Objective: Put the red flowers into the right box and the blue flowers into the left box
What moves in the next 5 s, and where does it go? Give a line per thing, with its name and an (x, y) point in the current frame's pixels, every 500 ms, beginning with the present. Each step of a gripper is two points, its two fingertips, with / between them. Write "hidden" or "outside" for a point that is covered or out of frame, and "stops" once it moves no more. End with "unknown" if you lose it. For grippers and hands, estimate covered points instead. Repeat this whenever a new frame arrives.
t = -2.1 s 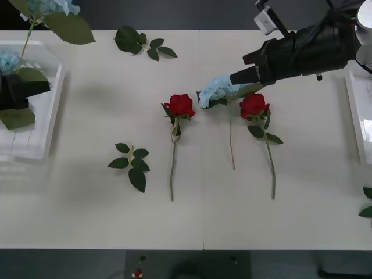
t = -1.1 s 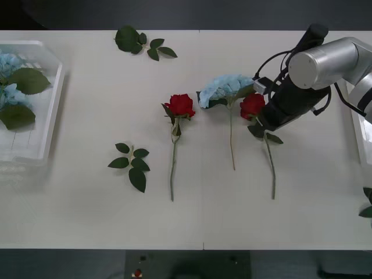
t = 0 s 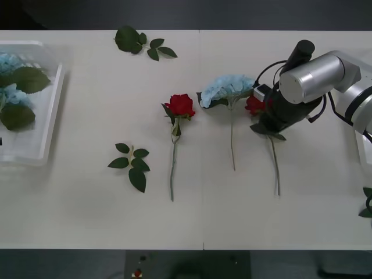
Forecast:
red rose: (266, 137) (272, 126) (349, 74) hidden hidden hidden hidden hidden hidden hidden hidden
red rose: (177, 138) (177, 138) (177, 138) (177, 138) (177, 138) (177, 138) (177, 138) (177, 138) (177, 138) (175, 132) (157, 110)
robot's left gripper: outside outside (40, 85)/(26, 79) (126, 101)/(112, 92) (152, 125)/(135, 111) (170, 125)/(145, 118) (183, 123)/(155, 119) (192, 127)/(166, 119) (186, 130)/(170, 125) (179, 123)/(178, 123) (155, 96)/(154, 96)
robot's right gripper: (268, 130)/(273, 127) (270, 125)/(270, 125) (359, 74)/(359, 73) outside outside outside (363, 94)/outside (292, 80)/(316, 76) (249, 98)/(276, 93) (241, 114)/(268, 107) (221, 121)/(247, 114)

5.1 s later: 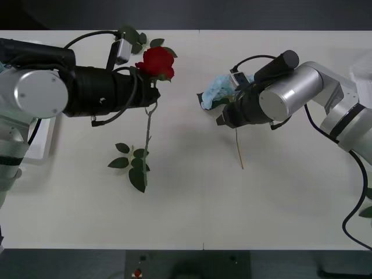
red rose: (153, 105) (152, 65) (184, 63) (217, 60) (228, 59) (228, 59) (229, 58) (246, 58) (307, 68) hidden (369, 96)
robot's left gripper: (157, 91)/(156, 91) (157, 50)/(157, 50) (198, 42)/(198, 42) (228, 47)/(228, 47) (230, 47)/(230, 47) (230, 46)/(230, 47) (230, 46)/(230, 47) (228, 45)/(217, 59) (157, 94)/(148, 95) (129, 96)/(119, 78) (141, 100)/(134, 84)
robot's right gripper: (218, 121)/(244, 114) (222, 117)/(247, 112) (257, 101)/(277, 99) (277, 119)/(286, 113) (252, 117)/(259, 108) (233, 105)/(240, 97) (234, 99)/(235, 99) (246, 97)/(246, 97) (342, 96)/(342, 96) outside outside

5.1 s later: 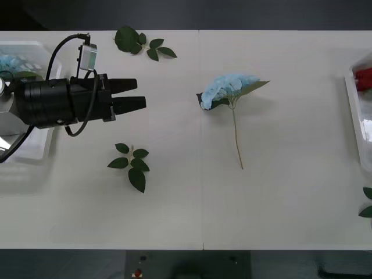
blue hydrangea flower: (233, 110) (233, 110) (233, 110) (233, 110) (233, 110) (233, 110) (237, 101) (241, 89) (246, 77) (241, 53) (228, 34)
robot's left gripper: (145, 100)/(137, 84) (145, 100)/(138, 84) (145, 99)/(137, 83) (144, 97)/(137, 81) (144, 96)/(137, 81) (144, 96)/(137, 81) (144, 96)/(137, 81) (144, 96)/(137, 81) (144, 96)/(137, 81) (147, 97)/(139, 83) (183, 114)/(174, 101)
robot's right gripper: outside outside (344, 87)/outside (287, 83)/(320, 79) (236, 106)/(264, 95) (224, 118)/(250, 108) (221, 117)/(242, 109) (230, 115)/(230, 115) (251, 83)/(251, 83) (257, 40)/(257, 40) (222, 41)/(222, 41)

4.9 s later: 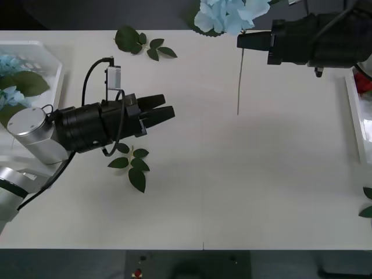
blue hydrangea flower: (237, 34) (194, 33) (193, 33) (193, 33) (133, 29) (73, 26) hidden hidden hidden hidden (1, 87)
robot's left gripper: (175, 111)/(167, 99) (202, 108)/(187, 95) (202, 101)/(195, 96) (197, 97)/(197, 97) (153, 87)/(153, 87) (63, 85)/(63, 85) outside outside outside outside outside
robot's right gripper: (233, 38)/(233, 38) (194, 40)/(194, 40) (194, 40)/(194, 40) (194, 40)/(194, 40) (207, 45)/(213, 35) (244, 78)/(246, 60) (258, 96)/(260, 74) (262, 103)/(265, 79) (266, 114)/(269, 89) (277, 120)/(275, 97) (279, 118)/(278, 96)

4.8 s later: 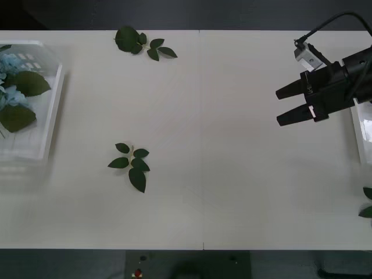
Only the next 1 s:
robot's left gripper: outside (51, 98)/(34, 82) (136, 114)/(121, 103)

